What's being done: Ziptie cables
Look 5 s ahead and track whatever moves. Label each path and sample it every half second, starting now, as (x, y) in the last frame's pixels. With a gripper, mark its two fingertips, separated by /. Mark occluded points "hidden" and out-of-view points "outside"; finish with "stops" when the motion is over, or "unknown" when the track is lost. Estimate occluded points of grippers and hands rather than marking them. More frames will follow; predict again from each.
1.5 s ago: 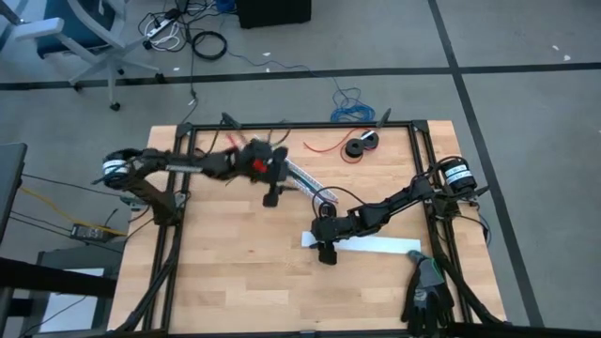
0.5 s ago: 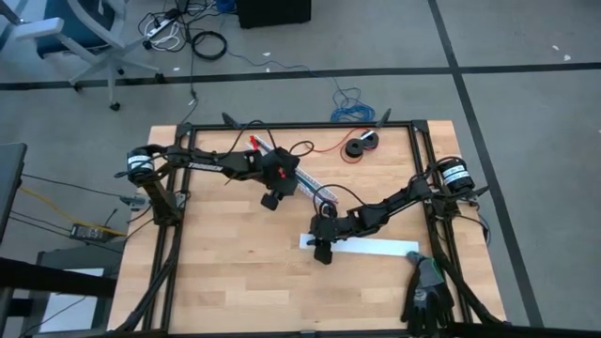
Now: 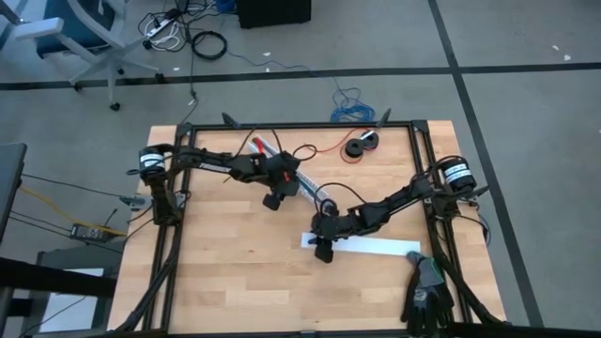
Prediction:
slotted cable duct with wires: (290, 173) (280, 176) (270, 178) (270, 190) (269, 201) stops
robot's left gripper: (298, 183)/(293, 193) (292, 183)/(292, 183) (285, 186)/(285, 186) (276, 203)/(276, 204) (285, 204)/(285, 210) (294, 199)/(294, 210) (321, 186)/(322, 198) (315, 183)/(315, 196) (294, 203)/(294, 216) stops
robot's right gripper: (311, 241)/(313, 233) (326, 232)/(328, 224) (333, 230)/(335, 221) (335, 228)/(336, 219) (336, 230)/(337, 221) (335, 232)/(336, 223) (335, 232)/(336, 224) (337, 233)/(339, 224) (326, 234)/(328, 225) (319, 238)/(322, 225) (317, 242)/(319, 226)

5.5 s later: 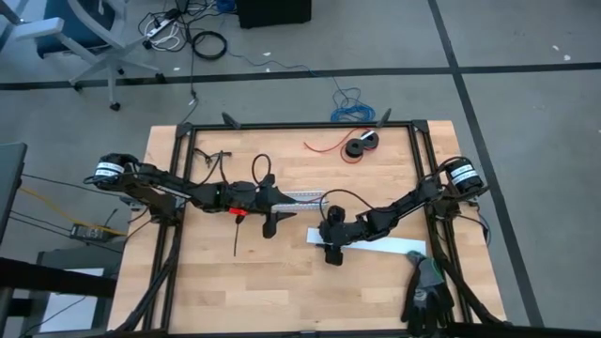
robot's left gripper: (296, 201)/(297, 214) (296, 201)/(297, 214) (296, 201)/(297, 213) (296, 196)/(297, 209) (311, 195)/(311, 207) (318, 191)/(319, 204) (315, 196)/(315, 208) (315, 191)/(316, 210) (314, 192)/(315, 212) (315, 192)/(315, 211) (320, 187)/(321, 207)

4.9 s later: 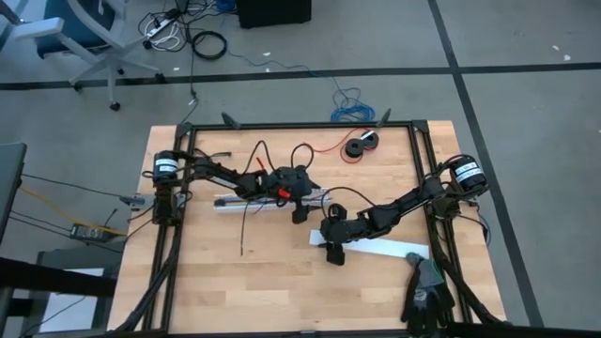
white duct cover strip: (369, 244) (369, 244) (369, 244) (369, 244) (369, 244) (371, 244) (373, 240) (373, 231) (372, 226) stops
robot's left gripper: (320, 188)/(321, 208) (316, 188)/(317, 206) (320, 188)/(322, 205) (325, 189)/(326, 206) (324, 191)/(325, 205) (322, 193)/(322, 206) (316, 199)/(315, 211) (313, 209)/(311, 222) stops
robot's right gripper: (319, 247)/(321, 234) (320, 247)/(321, 234) (320, 247)/(321, 234) (320, 247)/(321, 234) (320, 247)/(322, 234) (321, 247)/(323, 234) (323, 239)/(325, 226) (323, 224)/(326, 211) stops

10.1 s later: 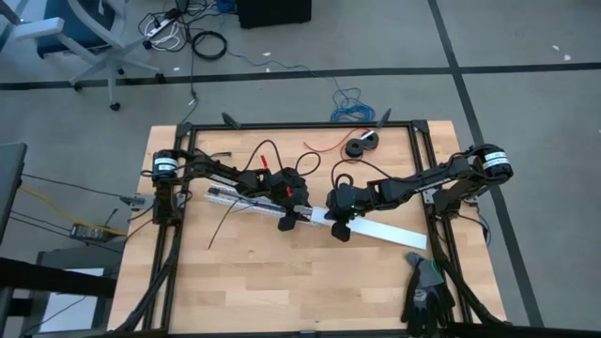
robot's right gripper: (325, 218)/(325, 218) (321, 216)/(321, 216) (318, 216)/(318, 216) (319, 217)/(319, 217) (319, 217)/(319, 217) (320, 217)/(320, 217) (320, 217)/(320, 217) (315, 217)/(315, 217) stops

